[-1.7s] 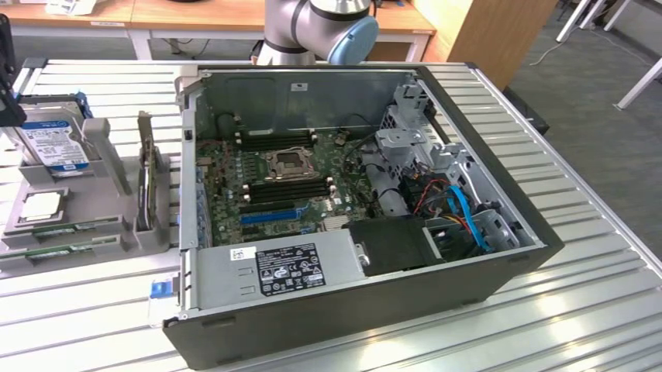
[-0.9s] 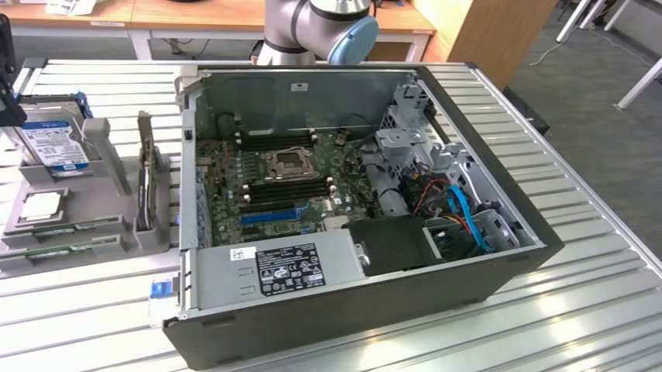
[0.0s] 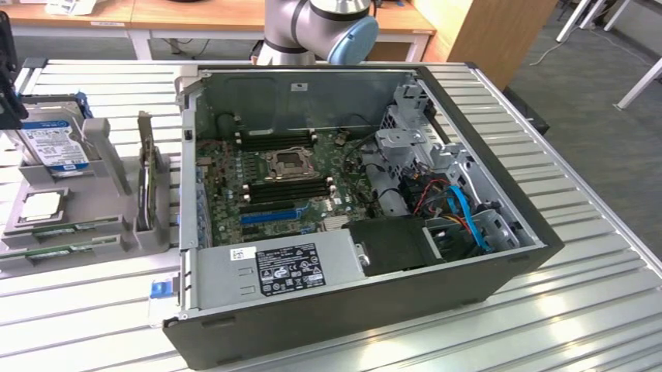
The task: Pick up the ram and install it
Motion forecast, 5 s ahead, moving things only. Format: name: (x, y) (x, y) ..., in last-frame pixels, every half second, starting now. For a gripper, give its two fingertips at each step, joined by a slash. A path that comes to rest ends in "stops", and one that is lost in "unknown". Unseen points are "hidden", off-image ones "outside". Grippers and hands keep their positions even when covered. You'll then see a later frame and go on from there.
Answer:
black two-finger gripper: (9, 129)/(19, 117) (9, 129)/(19, 117) (11, 127)/(20, 114) (11, 125)/(21, 113) (11, 126)/(21, 112) (10, 127)/(22, 112) (11, 129)/(23, 113) (13, 133)/(25, 116) (16, 137)/(28, 121) (19, 141)/(31, 125) (21, 145)/(33, 129)

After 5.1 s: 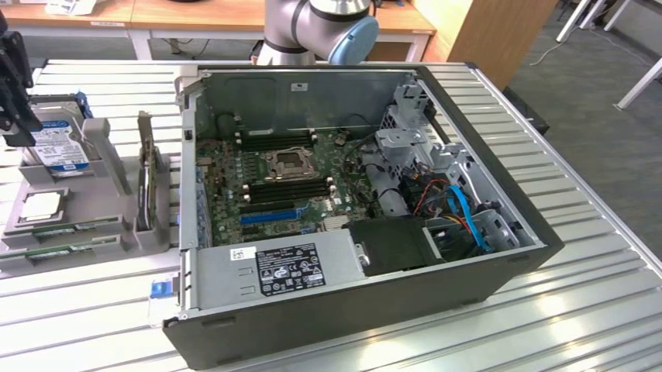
black two-finger gripper: (22, 146)/(33, 130) (24, 150)/(36, 134) (27, 153)/(38, 138) (29, 157)/(40, 142) (31, 159)/(42, 144) (34, 162)/(44, 147) (36, 166)/(46, 151) (39, 170)/(48, 155) (41, 174)/(50, 158) (44, 177)/(52, 162) (46, 181)/(54, 166)

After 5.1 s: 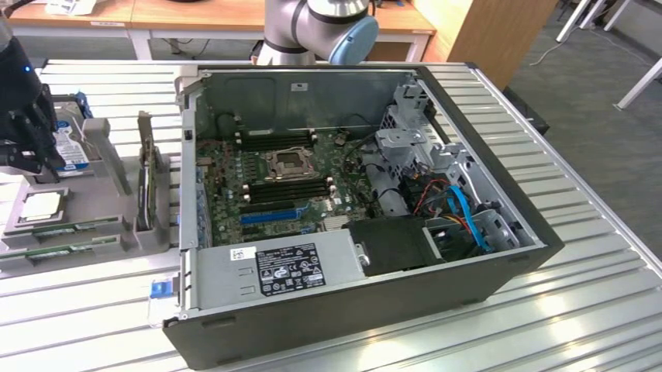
black two-finger gripper: (47, 182)/(55, 166) (48, 183)/(56, 168) (49, 184)/(56, 169) (49, 185)/(56, 169) (48, 187)/(55, 171) (46, 189)/(54, 173) (45, 192)/(54, 175) (44, 196)/(52, 179) (42, 199)/(51, 183) (40, 203)/(48, 187) (37, 208)/(47, 191)

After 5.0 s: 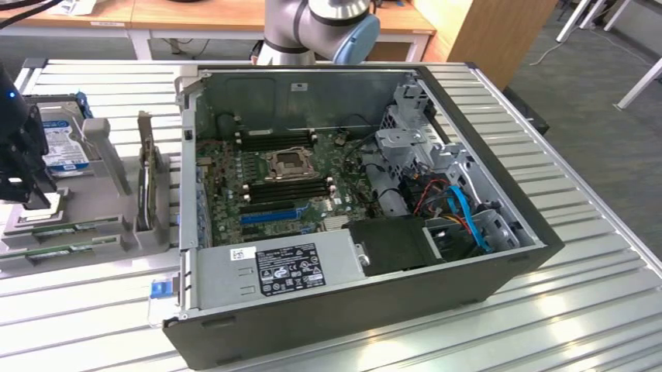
black two-finger gripper: (37, 208)/(47, 191) (36, 212)/(45, 194) (35, 215)/(44, 197) (35, 216)/(44, 199) (35, 218)/(44, 200) (36, 220)/(45, 203) (37, 223)/(47, 206) (38, 226)/(49, 209) (40, 230)/(50, 212) (43, 234)/(52, 216) (45, 237)/(54, 219)

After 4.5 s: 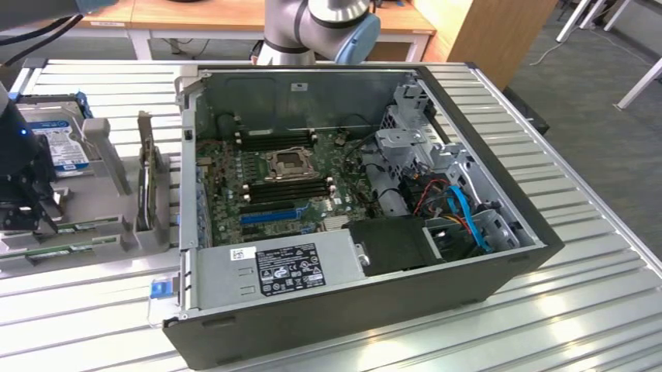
black two-finger gripper: (43, 234)/(52, 216) (45, 237)/(54, 219) (47, 239)/(56, 222) (49, 241)/(56, 223) (50, 243)/(57, 225) (50, 245)/(58, 227) (51, 246)/(59, 229) (53, 248)/(60, 230) (54, 250)/(61, 232) stops

